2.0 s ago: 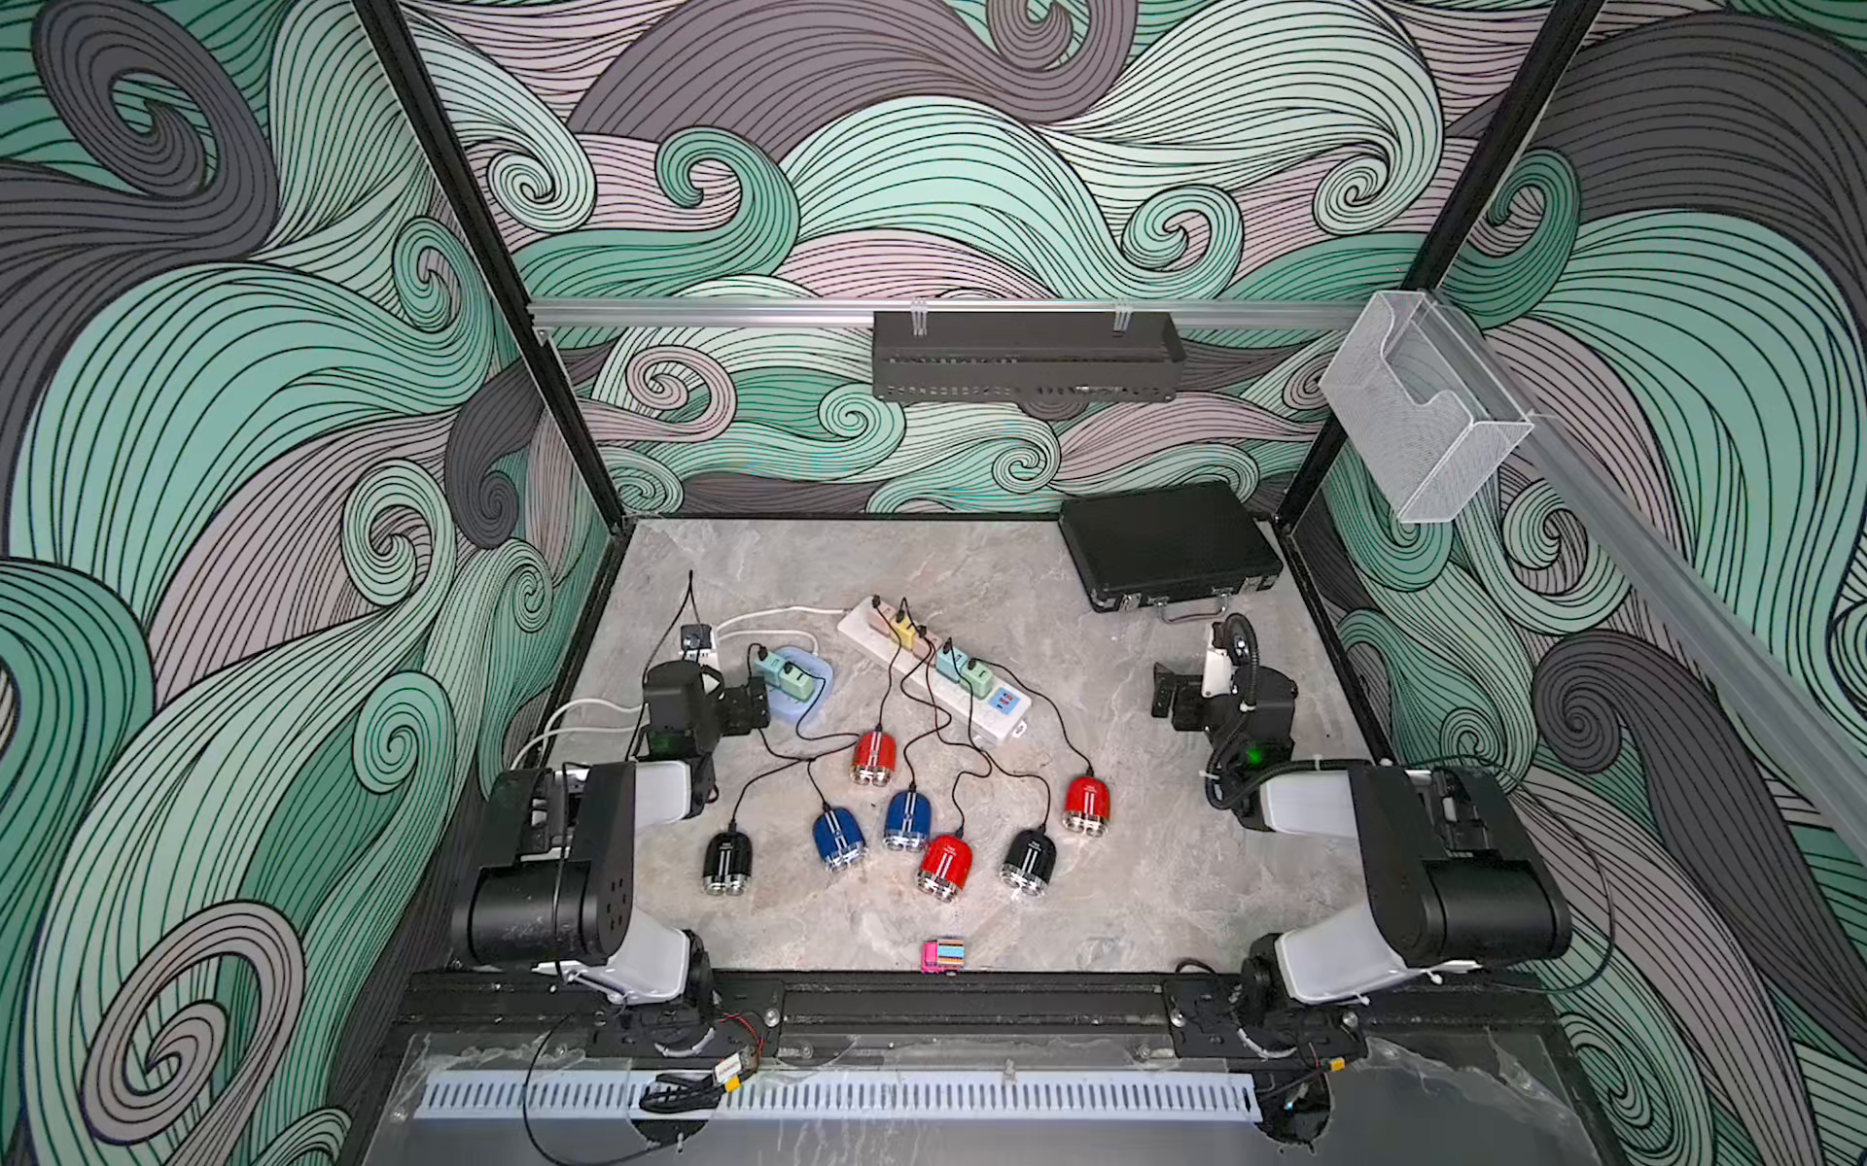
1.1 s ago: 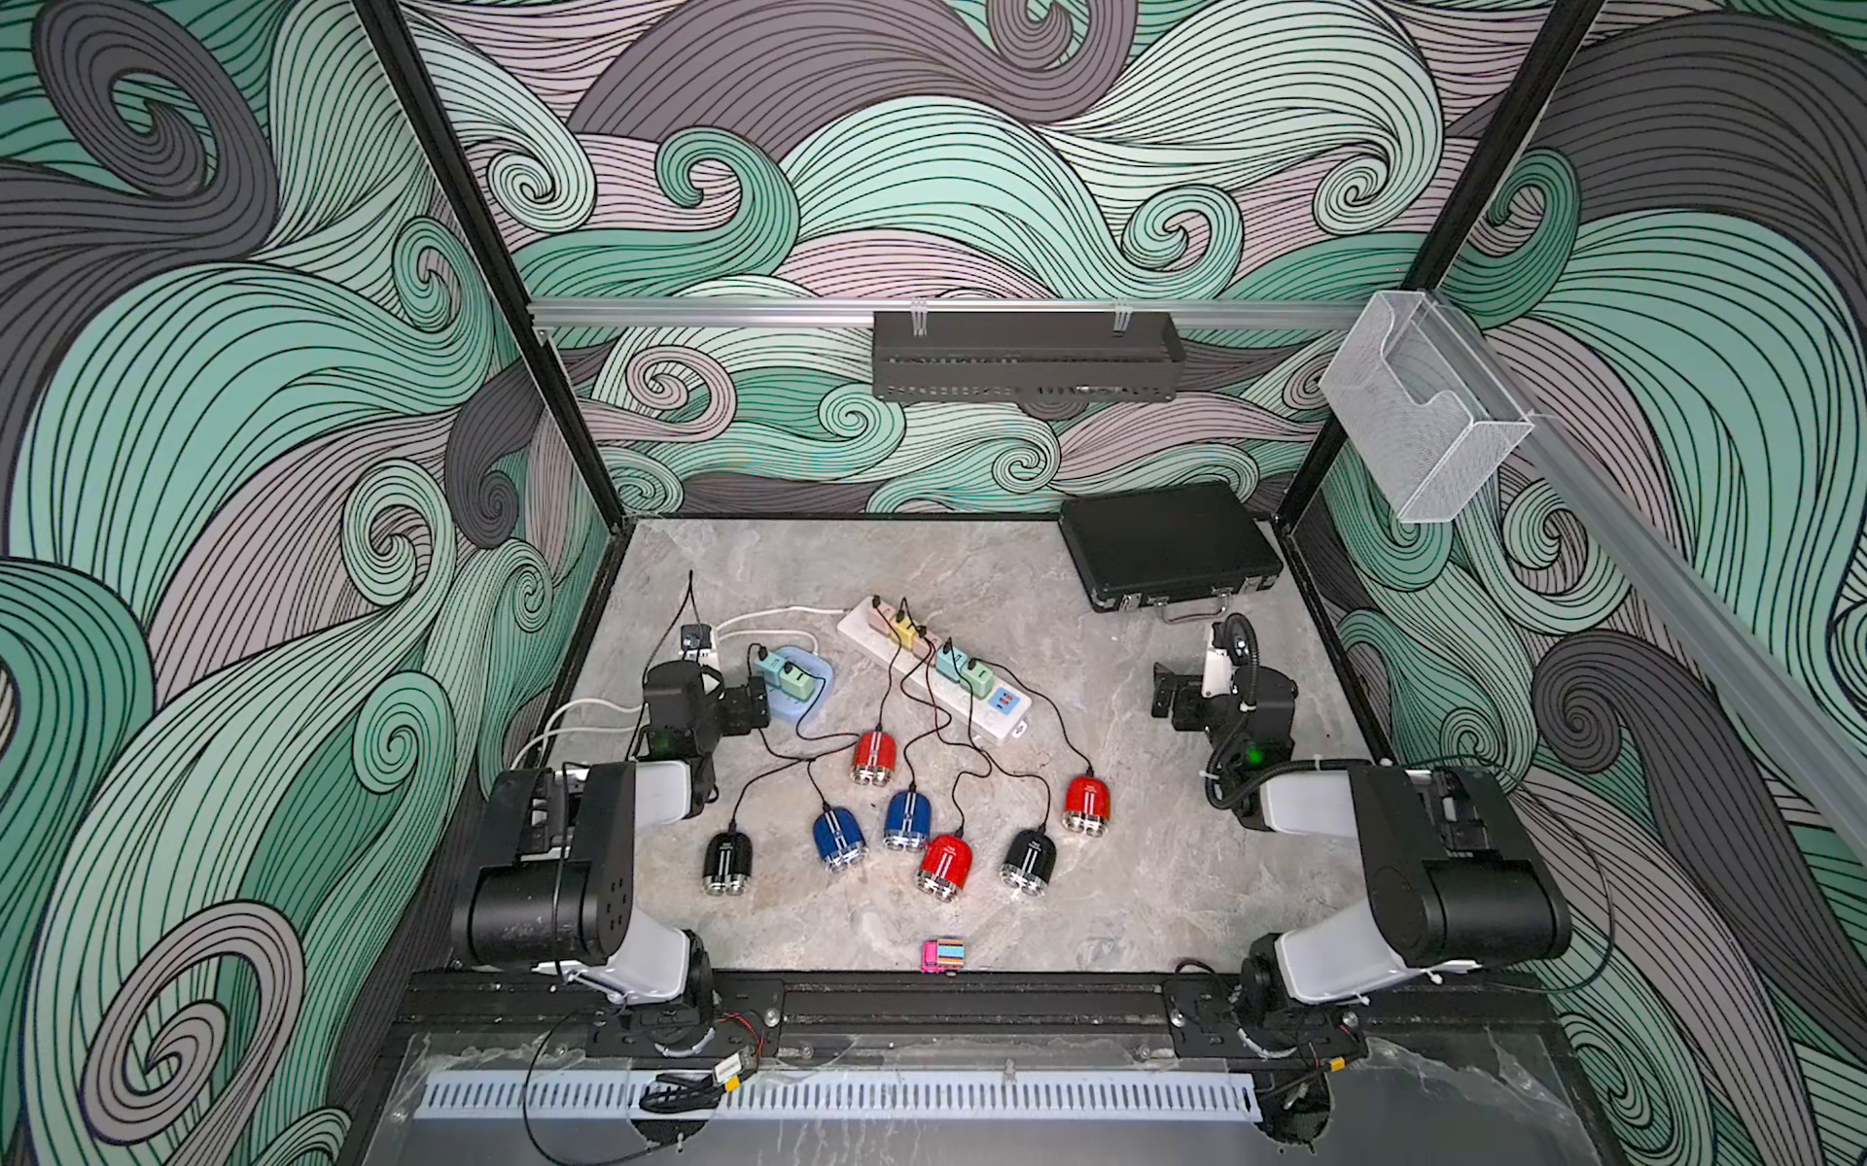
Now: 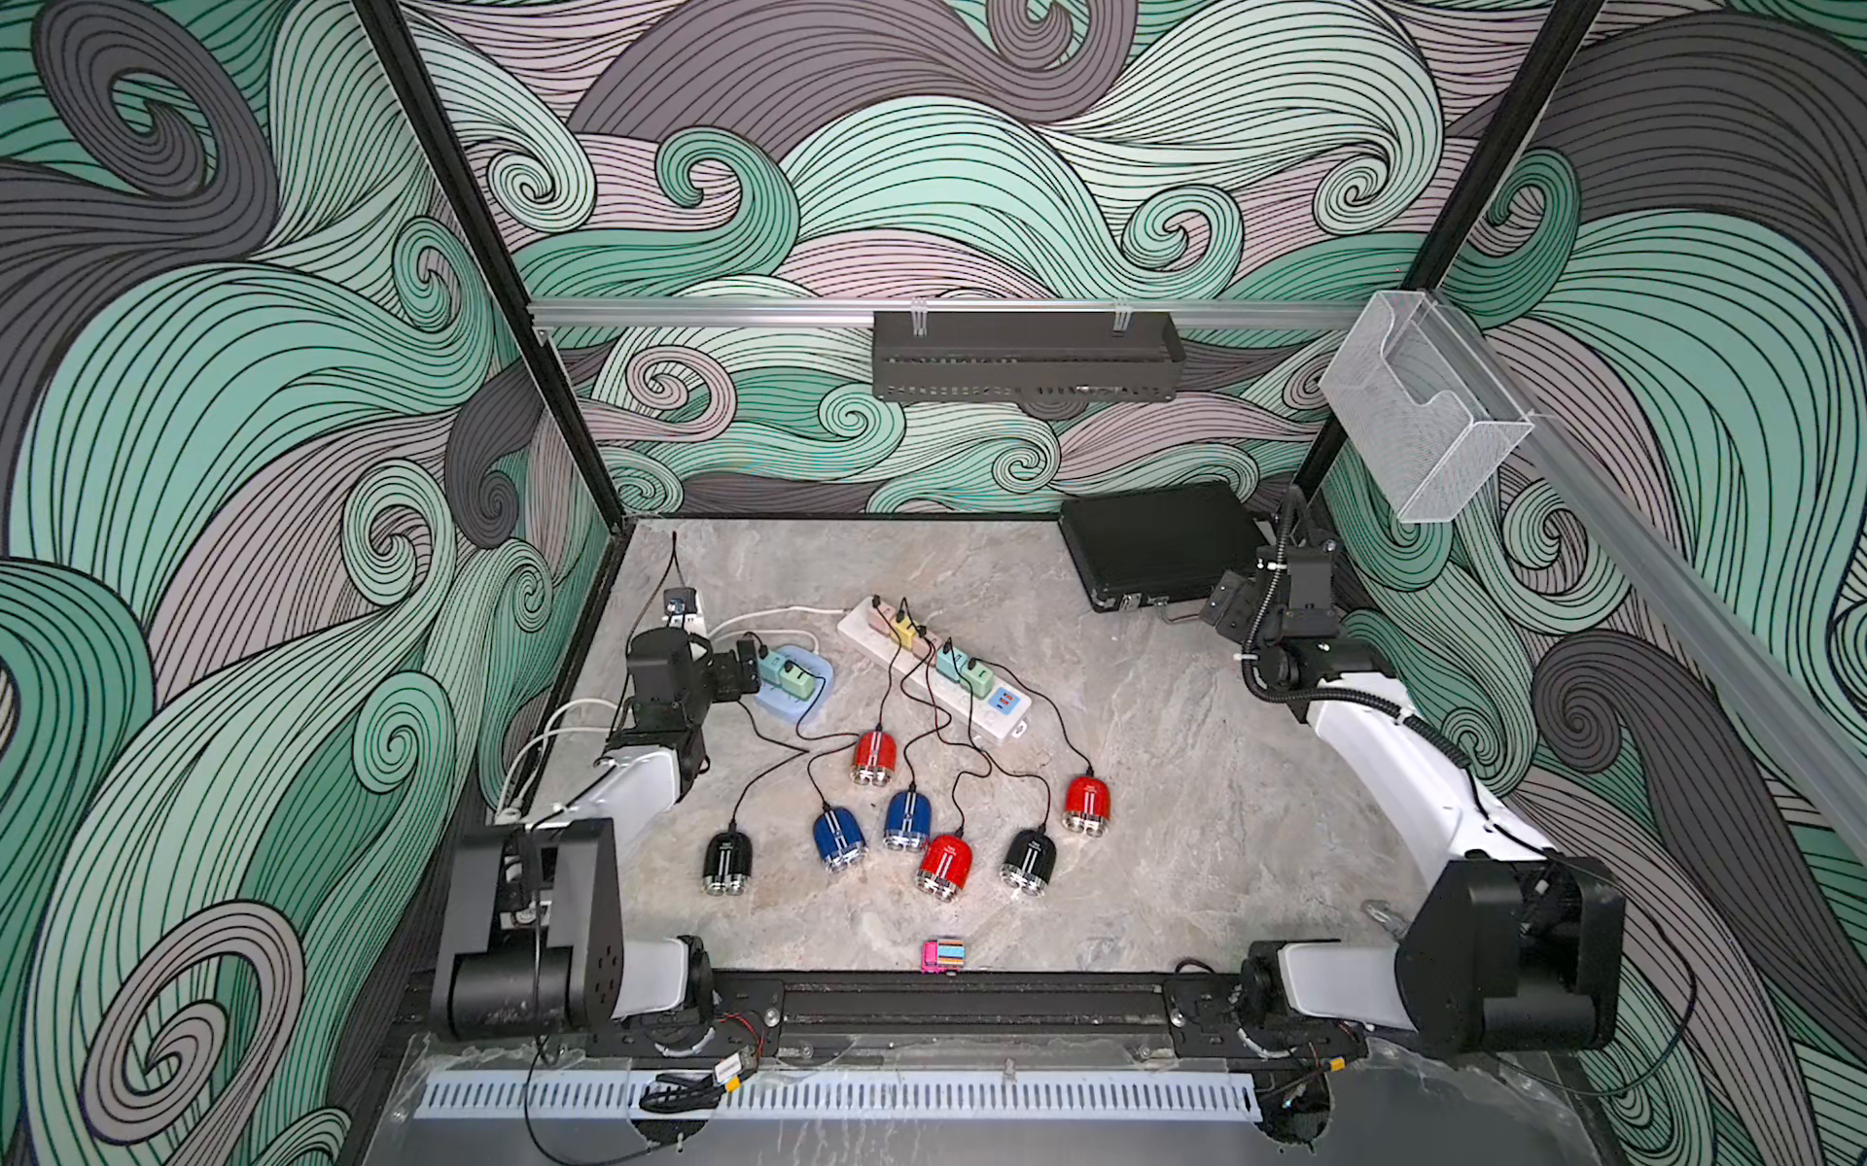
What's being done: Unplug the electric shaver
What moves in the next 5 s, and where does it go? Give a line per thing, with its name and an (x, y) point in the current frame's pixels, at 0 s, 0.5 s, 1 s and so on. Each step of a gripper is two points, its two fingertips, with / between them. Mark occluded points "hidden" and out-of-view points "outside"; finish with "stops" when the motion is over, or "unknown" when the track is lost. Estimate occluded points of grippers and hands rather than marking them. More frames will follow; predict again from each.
robot's left gripper: (678, 647)/(747, 640) (696, 655)/(765, 642) (710, 619)/(776, 596) (805, 622)/(858, 608) (846, 660)/(895, 648) (857, 675)/(904, 664) (865, 674)/(910, 665) (868, 681)/(909, 673) (874, 689)/(916, 681) stops
robot's right gripper: (1227, 594)/(1300, 630) (1166, 609)/(1245, 626) (1088, 621)/(1162, 615) (1028, 640)/(1090, 620) (1008, 662)/(1060, 639) (989, 673)/(1035, 649) (983, 677)/(1024, 655) (978, 677)/(1014, 656) (979, 676)/(1010, 658) (975, 678)/(1003, 662) (972, 678)/(995, 663)

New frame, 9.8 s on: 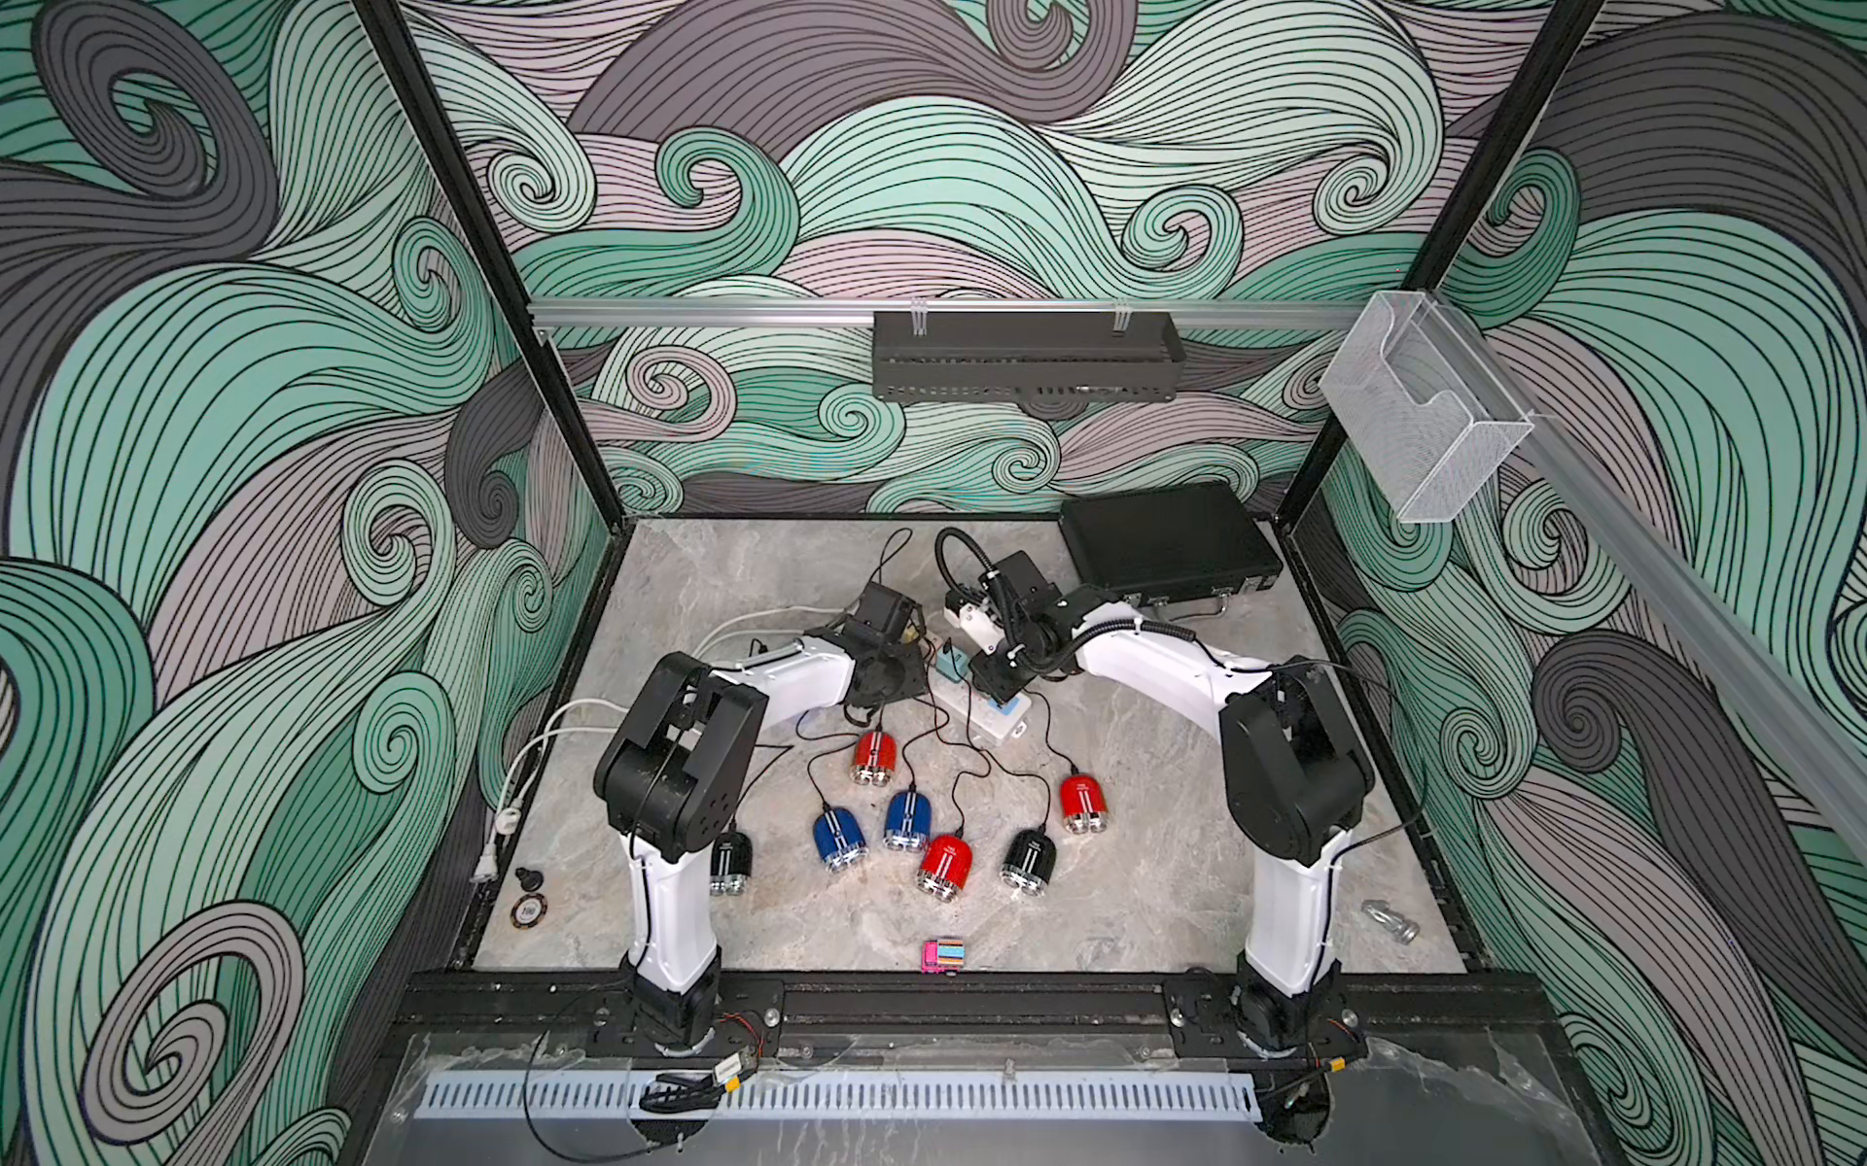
robot's left gripper: (893, 687)/(924, 679) (893, 688)/(924, 679) (893, 688)/(924, 679) (893, 688)/(924, 679) (893, 688)/(924, 680) (893, 688)/(924, 680) (884, 692)/(921, 685) (878, 685)/(916, 677) (929, 695)/(975, 694) (999, 716)/(1049, 722) (1056, 764)/(1112, 779)
robot's right gripper: (978, 684)/(990, 674) (973, 681)/(984, 670) (971, 686)/(983, 675) (971, 686)/(982, 675) (970, 688)/(982, 677) (969, 695)/(985, 678) (974, 683)/(1000, 660) (1006, 679)/(1036, 660) (1067, 702)/(1100, 694) (1104, 693)/(1135, 695) (1137, 702)/(1169, 710)

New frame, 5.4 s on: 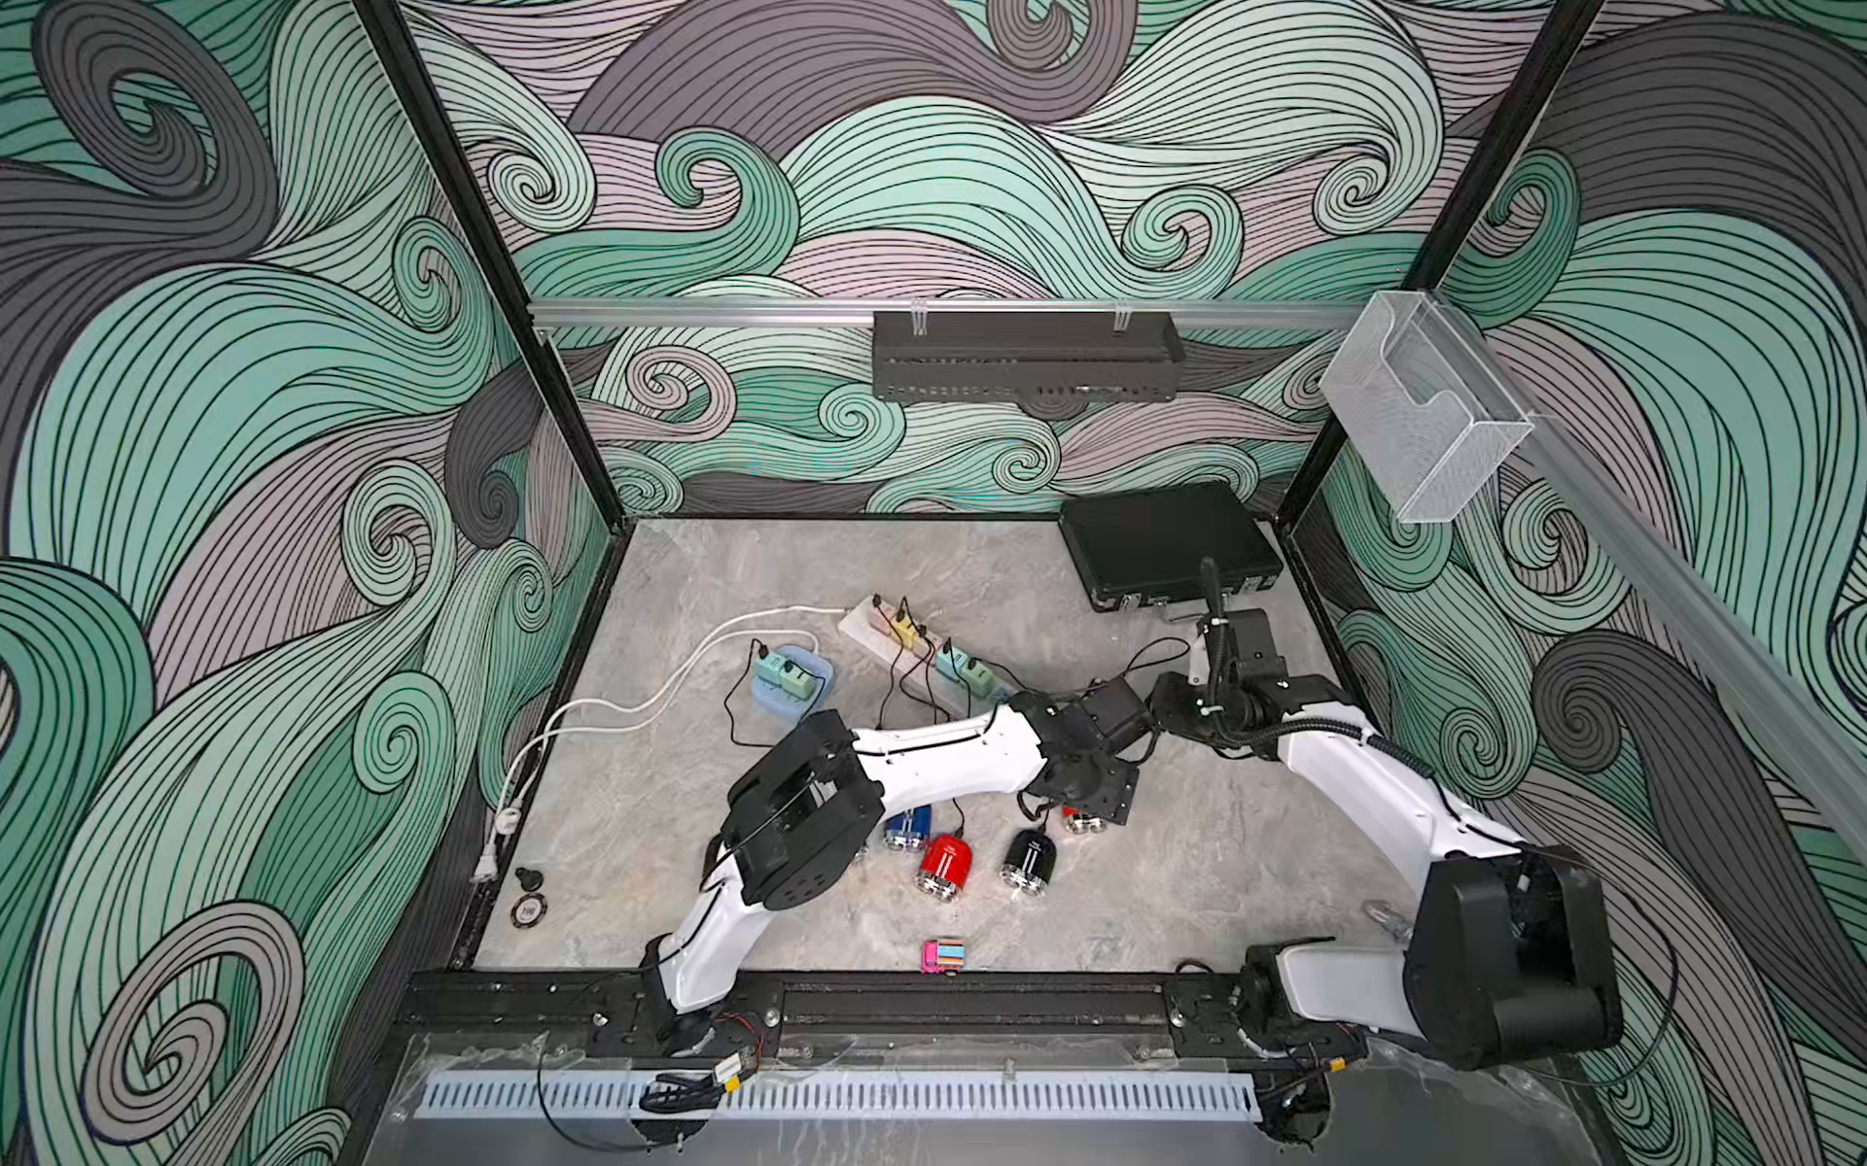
red electric shaver: (1082, 802) (1082, 802) hidden hidden hidden hidden hidden (1082, 748) stops
black charging cable: (1047, 705) (1047, 705) (1047, 705) (1049, 701) (1053, 695) (1054, 683) (1055, 670) (1057, 658) stops
robot's left gripper: (1064, 785)/(1122, 803) (1054, 797)/(1110, 816) (1041, 795)/(1095, 818) (1044, 791)/(1088, 814) (1048, 791)/(1080, 810) (1053, 786)/(1085, 807) (1053, 772)/(1085, 790) (1060, 764)/(1093, 782) stops
robot's right gripper: (1145, 707)/(1178, 717) (1149, 702)/(1183, 715) (1147, 700)/(1181, 712) (1147, 703)/(1181, 716) (1148, 706)/(1180, 719) (1131, 698)/(1150, 712) (1101, 702)/(1113, 713) (1078, 711)/(1086, 719) stops

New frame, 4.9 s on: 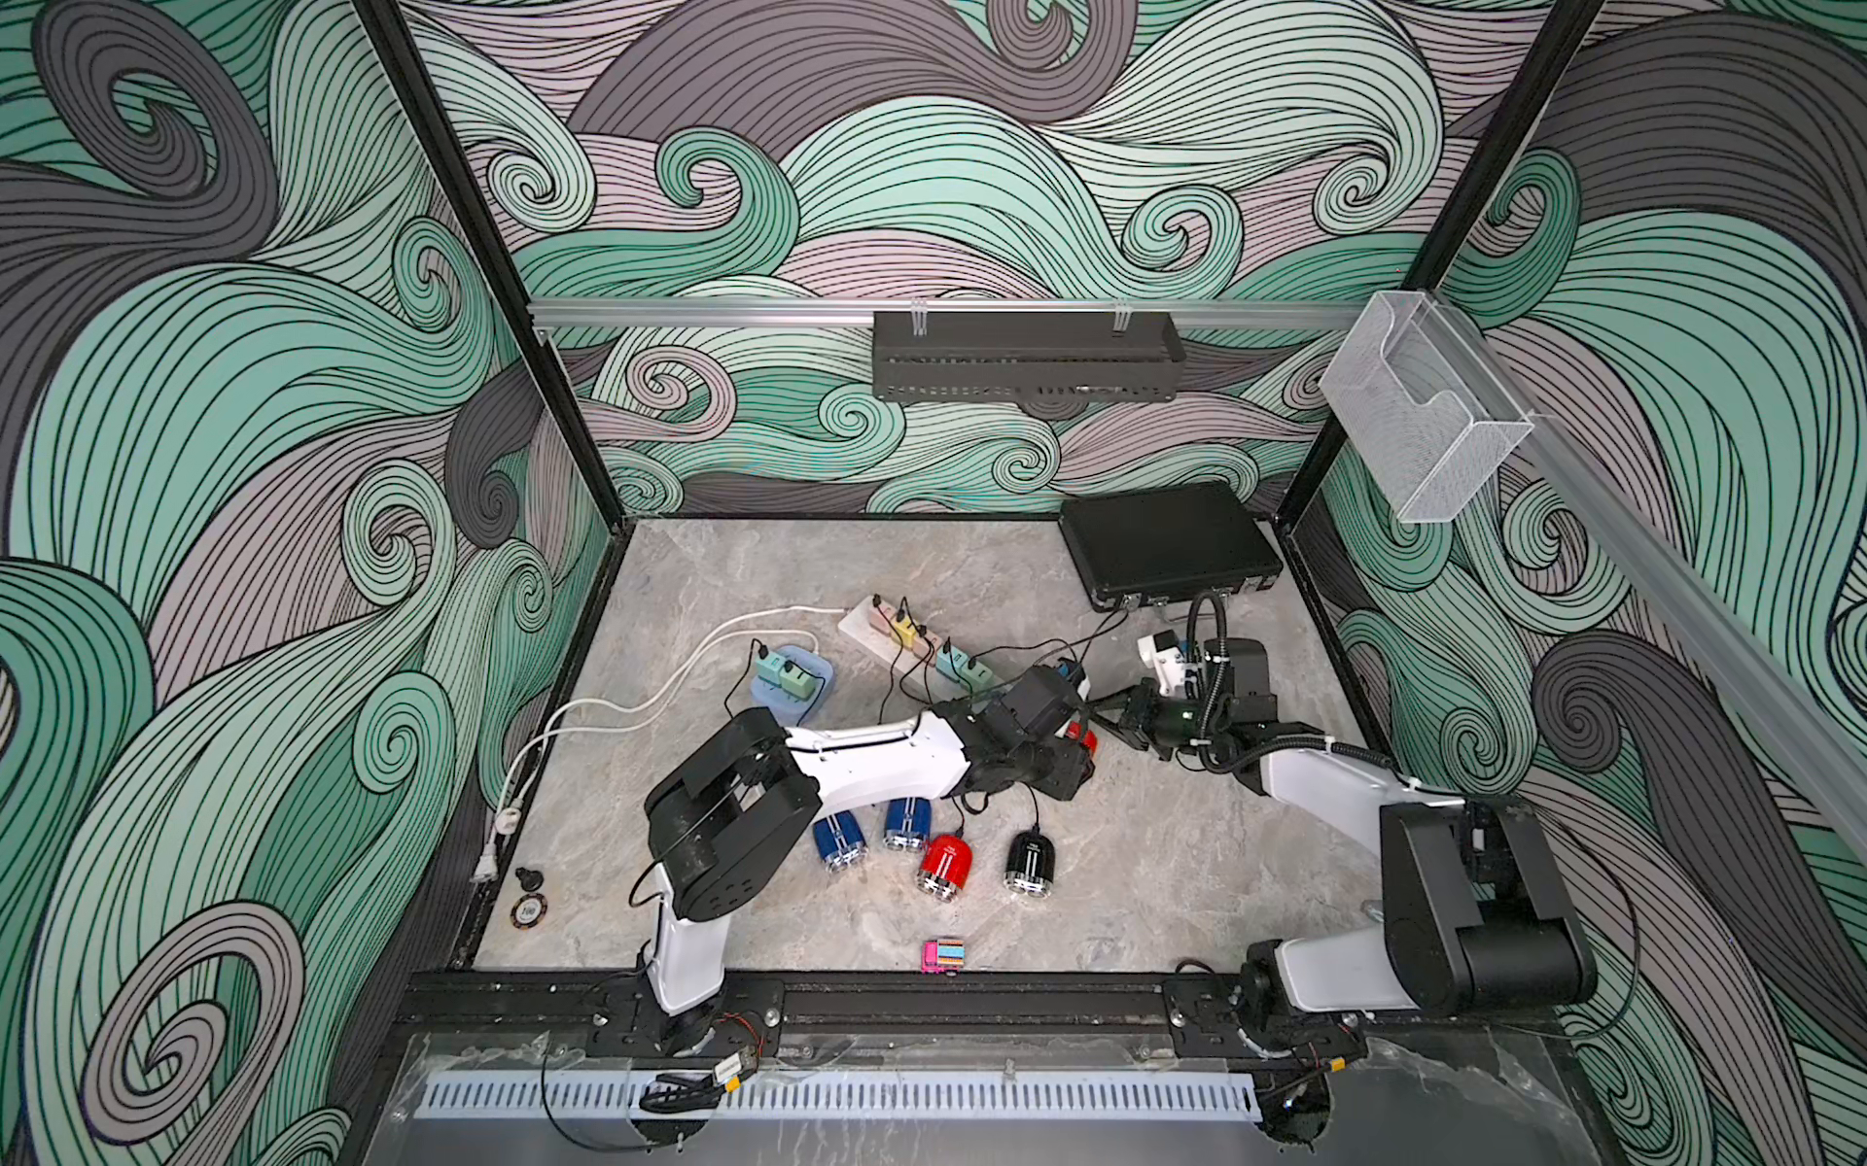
black charging cable: (1056, 644) (1059, 644) (1062, 638) (1065, 653) (1063, 663) (1062, 670) (1062, 670) (1061, 670) (1059, 668) (1044, 679) (1036, 685)
robot's left gripper: (1055, 754)/(1087, 770) (1060, 752)/(1092, 768) (1059, 767)/(1091, 783) (1067, 764)/(1099, 779) (1049, 772)/(1082, 788) (1049, 770)/(1083, 786) (1044, 773)/(1083, 790) (1033, 773)/(1081, 795) (1030, 738)/(1079, 759) (943, 717)/(989, 726) (920, 711)/(948, 710)
robot's right gripper: (1083, 710)/(1084, 711) (1089, 704)/(1090, 705) (1107, 680)/(1108, 681) (1116, 684)/(1117, 684) (1119, 693)/(1120, 694) (1117, 700)/(1118, 701) (1115, 701)/(1116, 702) (1109, 703)/(1111, 704) (1101, 699)/(1106, 703) (1095, 694)/(1109, 702) (1067, 679)/(1083, 683)

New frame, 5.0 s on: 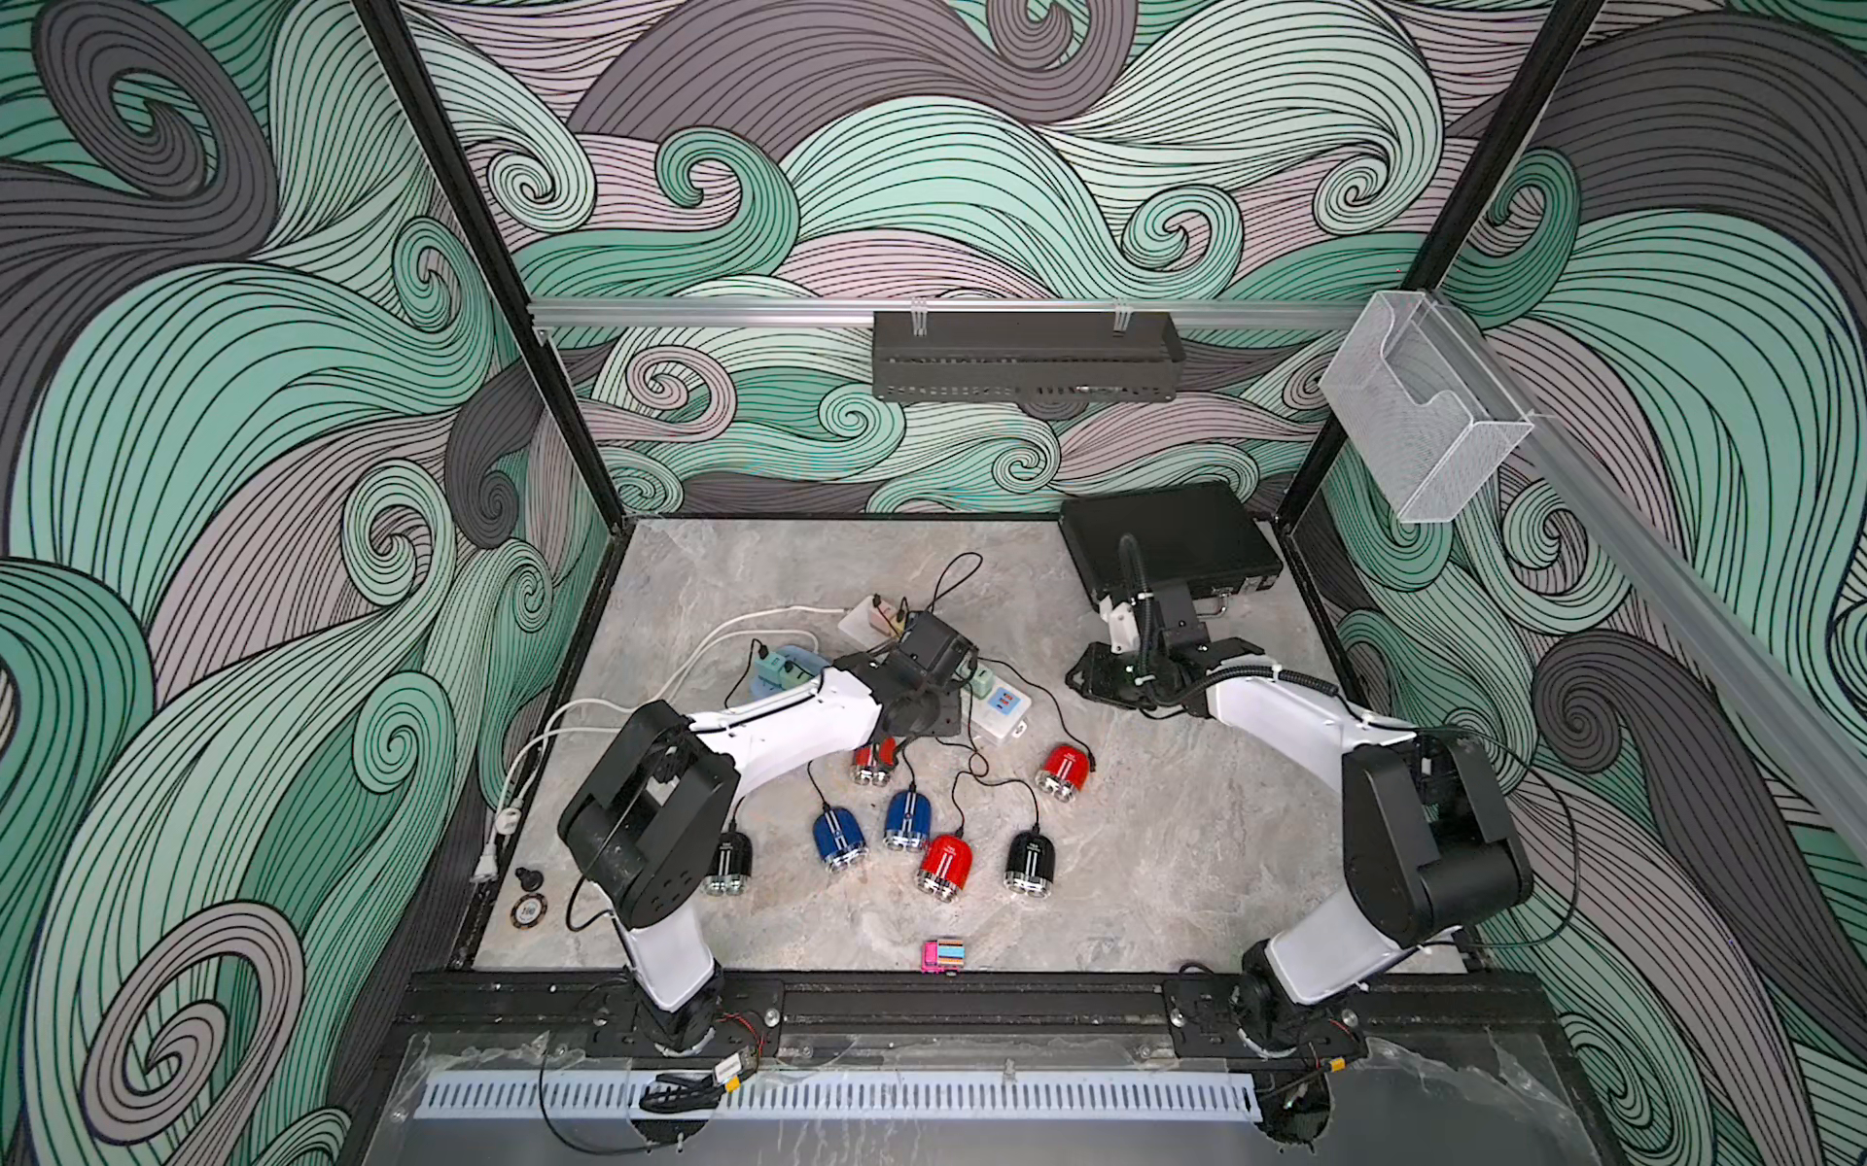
robot's right gripper: (1067, 679)/(1083, 684) (1013, 678)/(1037, 674) (991, 687)/(1021, 676) (983, 691)/(1010, 679) (987, 689)/(1013, 678) (993, 677)/(1019, 666) (990, 694)/(1010, 685) (983, 696)/(1007, 686) (978, 679)/(1002, 669) (970, 680)/(992, 669) (966, 673)/(986, 661)

